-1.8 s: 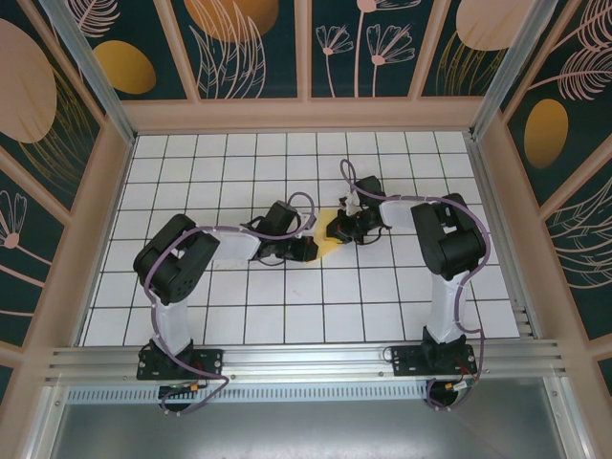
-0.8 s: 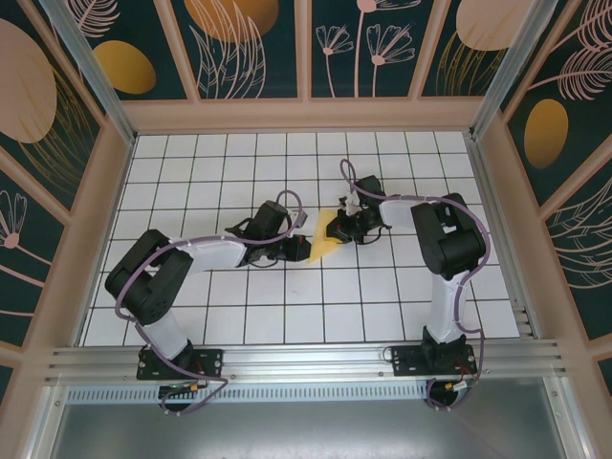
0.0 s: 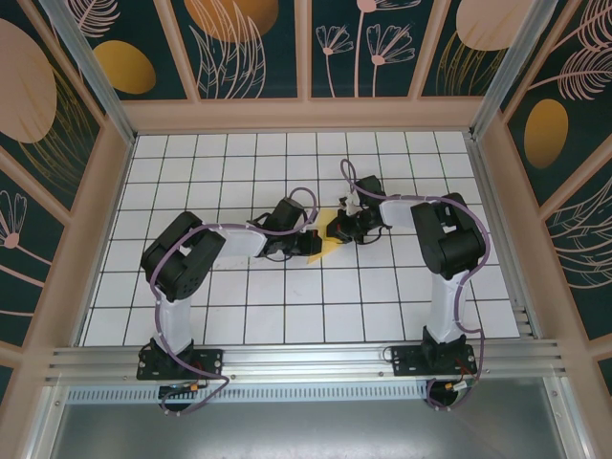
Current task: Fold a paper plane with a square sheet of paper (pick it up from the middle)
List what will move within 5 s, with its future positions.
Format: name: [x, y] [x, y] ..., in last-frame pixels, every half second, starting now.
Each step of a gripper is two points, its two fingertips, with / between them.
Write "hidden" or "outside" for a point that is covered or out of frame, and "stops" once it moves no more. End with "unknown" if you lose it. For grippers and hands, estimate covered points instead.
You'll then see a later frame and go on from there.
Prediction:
robot's left gripper: [320, 248]/[321, 248] [307, 262]/[308, 262] [317, 246]/[318, 246] [316, 254]/[317, 254] [316, 253]/[317, 253] [316, 248]/[317, 248] [314, 253]/[314, 253] [313, 253]/[314, 253] [313, 253]/[314, 253] [297, 232]/[310, 229] [290, 233]/[305, 228]
robot's right gripper: [326, 238]/[326, 239] [326, 238]/[326, 238] [326, 238]/[326, 238] [325, 233]/[326, 233] [320, 239]/[320, 239] [319, 241]/[320, 241] [320, 240]/[320, 240] [334, 218]/[334, 218] [353, 196]/[354, 197] [337, 214]/[345, 220] [327, 224]/[335, 229]

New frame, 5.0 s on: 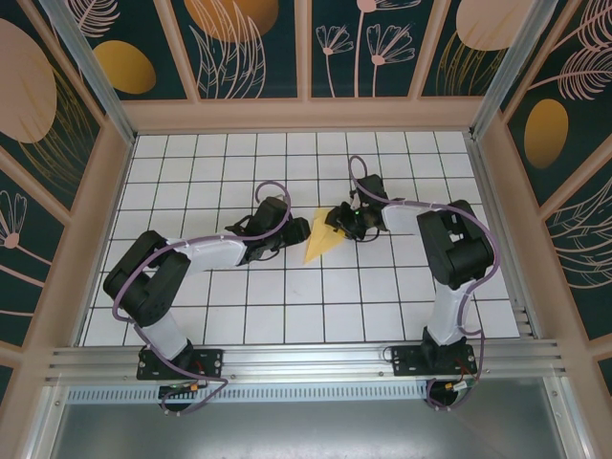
yellow folded paper: [326, 231] [324, 231] [322, 229] [322, 200] [317, 197] [316, 199] [288, 193] [276, 203] [270, 218] stops
robot's left gripper: [290, 233]/[305, 228] [285, 234]/[301, 228] [271, 240]/[295, 229] [288, 225]/[306, 217] [305, 219]/[313, 212] [308, 213]/[309, 212] [290, 209]/[291, 209] [264, 220]/[267, 220] [267, 220]/[290, 217] [216, 223]/[246, 208] [212, 228]/[240, 211]
robot's right gripper: [327, 224]/[335, 229] [320, 222]/[326, 226] [317, 228]/[318, 229] [321, 201]/[321, 201] [316, 196]/[317, 197] [315, 198]/[315, 199] [338, 190]/[348, 198] [350, 197]/[365, 207] [348, 203]/[360, 210] [279, 224]/[283, 225] [272, 232]/[276, 232]

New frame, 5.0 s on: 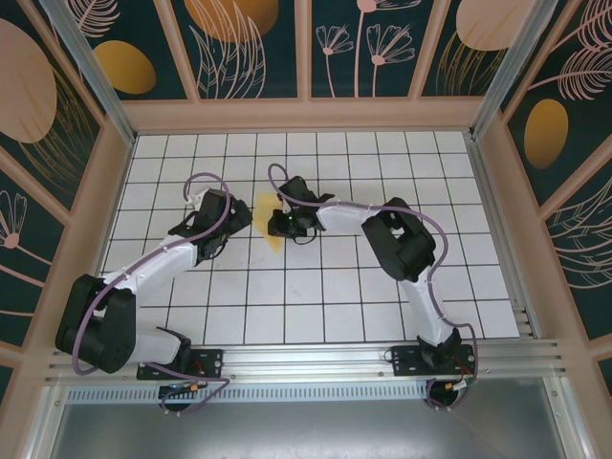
yellow folded paper: [270, 219] [291, 224] [304, 227] [305, 227] stops
robot's left gripper: [212, 228]/[240, 211] [219, 226]/[247, 210] [230, 228]/[256, 213] [249, 229]/[269, 214] [269, 235]/[284, 220] [292, 238]/[304, 225] [300, 237]/[306, 231] [305, 231]/[306, 230] [306, 230]/[306, 229] [304, 230]/[304, 229] [301, 236]/[302, 235]
robot's right gripper: [272, 232]/[276, 232] [310, 241]/[314, 239] [305, 227]/[312, 227] [312, 229]/[317, 231] [318, 233]/[323, 235] [322, 232]/[326, 235] [322, 232]/[326, 235] [321, 219]/[335, 224] [318, 235]/[335, 227] [312, 251]/[324, 238] [309, 249]/[319, 237]

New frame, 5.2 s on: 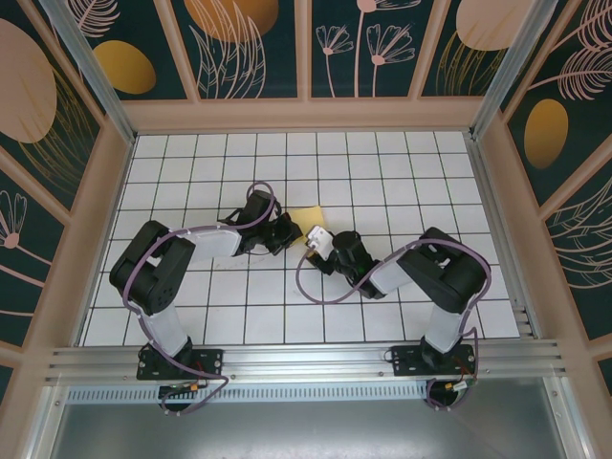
robot's left gripper: [301, 236]/[302, 236] [300, 237]/[301, 236] [289, 234]/[298, 225] [269, 225]/[283, 211] [271, 233]/[284, 220] [283, 231]/[294, 220] [295, 237]/[301, 231] [301, 234]/[307, 229] [301, 234]/[307, 229] stops
robot's right gripper: [309, 250]/[319, 238] [310, 245]/[315, 239] [307, 242]/[308, 241] [306, 243]/[306, 242] [307, 244]/[307, 243] [310, 242]/[310, 242] [311, 245]/[312, 245] stops

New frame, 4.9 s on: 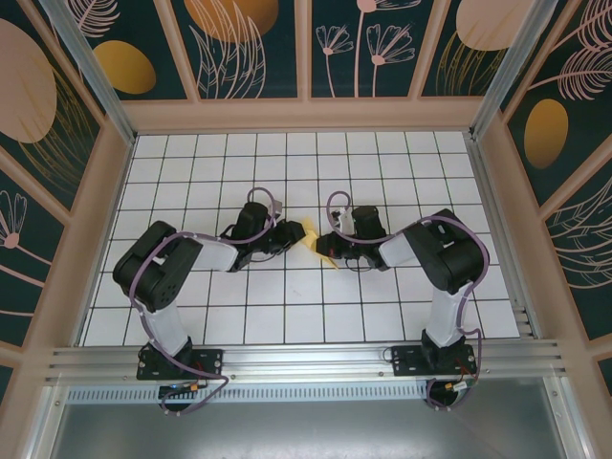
yellow folded paper: [312, 238] [312, 238] [312, 237] [313, 237] [313, 237] [318, 238] [320, 237] stops
robot's left gripper: [303, 236]/[307, 232] [304, 240]/[306, 238] [307, 237]/[308, 237] [307, 238]/[307, 237] [307, 238]/[308, 237] [308, 227]/[312, 224] [312, 236]/[314, 234] [317, 237]/[318, 236] stops
robot's right gripper: [314, 246]/[314, 246] [314, 245]/[314, 246] [314, 245]/[314, 246] [312, 245]/[314, 246] [317, 249]/[319, 250] [323, 250]/[323, 250] [325, 248]/[326, 248] [326, 249]/[326, 249] [326, 248]/[326, 249] [326, 247]/[328, 249] [330, 253]/[330, 254]

